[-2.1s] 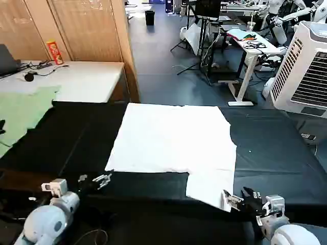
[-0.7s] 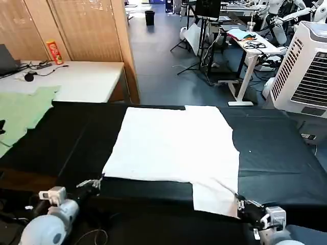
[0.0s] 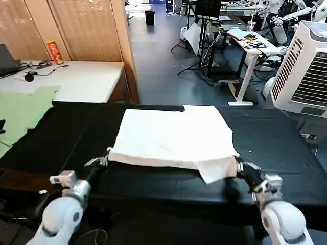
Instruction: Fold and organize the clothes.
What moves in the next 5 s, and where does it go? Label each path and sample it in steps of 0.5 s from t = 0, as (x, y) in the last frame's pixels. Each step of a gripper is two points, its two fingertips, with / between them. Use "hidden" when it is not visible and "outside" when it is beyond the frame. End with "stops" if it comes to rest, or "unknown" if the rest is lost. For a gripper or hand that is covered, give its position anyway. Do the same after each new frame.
white T-shirt: (176, 140) (177, 136) (176, 135) (176, 135) (176, 135) (175, 143) (173, 151) (171, 157) stops
robot's left gripper: (110, 148)/(110, 148) (115, 136)/(115, 136) (107, 136)/(123, 136) (108, 147)/(123, 146) (116, 151)/(116, 151) (111, 160)/(111, 160) (91, 176)/(108, 178) (85, 181)/(104, 183) (94, 133)/(110, 134) (112, 122)/(126, 121) (114, 125)/(122, 124)
robot's right gripper: (229, 144)/(230, 144) (224, 135)/(224, 135) (220, 144)/(236, 142) (224, 157)/(238, 155) (231, 160)/(233, 160) (239, 171)/(239, 171) (228, 191)/(246, 188) (230, 169)/(249, 165) (224, 122)/(241, 120) (211, 116)/(225, 115) (206, 121)/(219, 120)

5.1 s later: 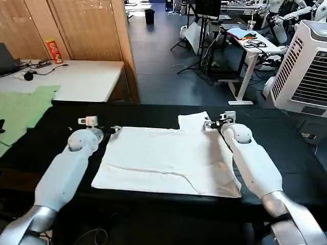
white T-shirt: (170, 160) (170, 160) (169, 159) (165, 160) (165, 164) (165, 168) (165, 169) (164, 169) stops
robot's left gripper: (117, 126)/(120, 125) (118, 127)/(120, 127) (114, 124)/(116, 124) (105, 129)/(108, 129) (99, 145)/(102, 146) (98, 161)/(101, 161) (88, 165)/(105, 168) (88, 148)/(105, 147) (101, 147)/(113, 145) (107, 147)/(107, 147) (97, 142)/(112, 142)
robot's right gripper: (205, 121)/(215, 120) (208, 121)/(209, 121) (215, 113)/(215, 113) (222, 135)/(223, 135) (224, 154)/(225, 154) (225, 163)/(226, 163) (224, 158)/(241, 154) (220, 141)/(236, 139) (215, 143)/(229, 142) (222, 143)/(223, 143) (216, 146)/(231, 145)

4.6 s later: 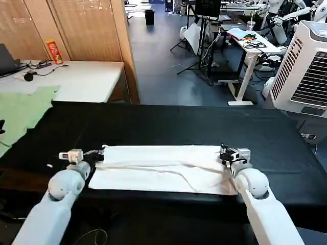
white T-shirt: (163, 169) (162, 168) (160, 168) (160, 168) (160, 168) (162, 168) (130, 162) (133, 162) (143, 164) (149, 165) (150, 165)
robot's left gripper: (107, 146)/(107, 146) (95, 140)/(111, 140) (90, 141)/(106, 139) (92, 144)/(107, 141) (100, 159)/(110, 158) (106, 162)/(106, 162) (80, 146)/(80, 146) (89, 152)/(89, 152) (147, 151)/(147, 151) (171, 153)/(171, 153) (172, 154)/(189, 155)
robot's right gripper: (222, 144)/(223, 144) (217, 145)/(232, 145) (219, 145)/(236, 144) (219, 147)/(236, 146) (218, 147)/(235, 146) (218, 146)/(235, 144) (218, 145)/(236, 144) (219, 150)/(236, 149) (226, 154)/(244, 153) (224, 155)/(242, 155) (215, 152)/(232, 151)

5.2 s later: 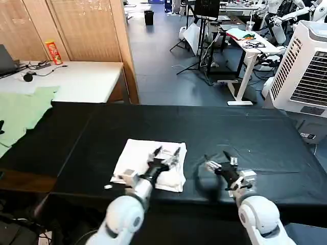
white T-shirt: (150, 165) (150, 165) (150, 165) (152, 165) (154, 164) (156, 164) (157, 164) (157, 164) (153, 163) (139, 159) (137, 157)
robot's left gripper: (167, 148)/(184, 149) (121, 146)/(139, 147) (111, 153)/(128, 153) (111, 155)/(129, 154) (111, 156)/(129, 156) (112, 154)/(129, 154) (125, 152)/(139, 150) (130, 149)/(137, 146) (133, 151)/(133, 151) (112, 144)/(112, 144) (75, 120)/(75, 120)
robot's right gripper: (202, 151)/(219, 148) (165, 149)/(180, 142) (160, 149)/(174, 141) (167, 148)/(176, 142) (174, 145)/(175, 144) (179, 148)/(194, 142) (191, 149)/(207, 146) (201, 149)/(219, 147) (200, 147)/(219, 145) (203, 146)/(221, 145) (200, 147)/(218, 145)

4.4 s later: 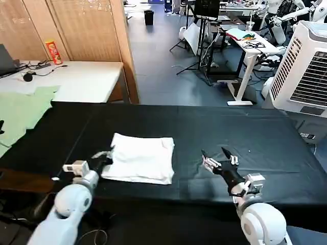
white T-shirt: (139, 159) (138, 157) (136, 155) (147, 157) (148, 157) (152, 157) (159, 157) stops
robot's left gripper: (120, 146)/(120, 146) (77, 125)/(77, 125) (116, 132)/(116, 132) (165, 139)/(182, 141) (152, 132)/(169, 135) (136, 132)/(153, 135) (120, 137)/(138, 139) (107, 150)/(126, 151) (98, 175)/(118, 175) (95, 179)/(115, 179) (95, 181)/(115, 182)
robot's right gripper: (204, 147)/(222, 145) (200, 146)/(217, 145) (201, 153)/(219, 151) (190, 158)/(207, 156) (178, 158)/(193, 157) (180, 157)/(181, 157) (187, 154)/(202, 153) (204, 158)/(222, 154) (220, 182)/(242, 180) (219, 198)/(241, 196) (219, 199)/(241, 197)

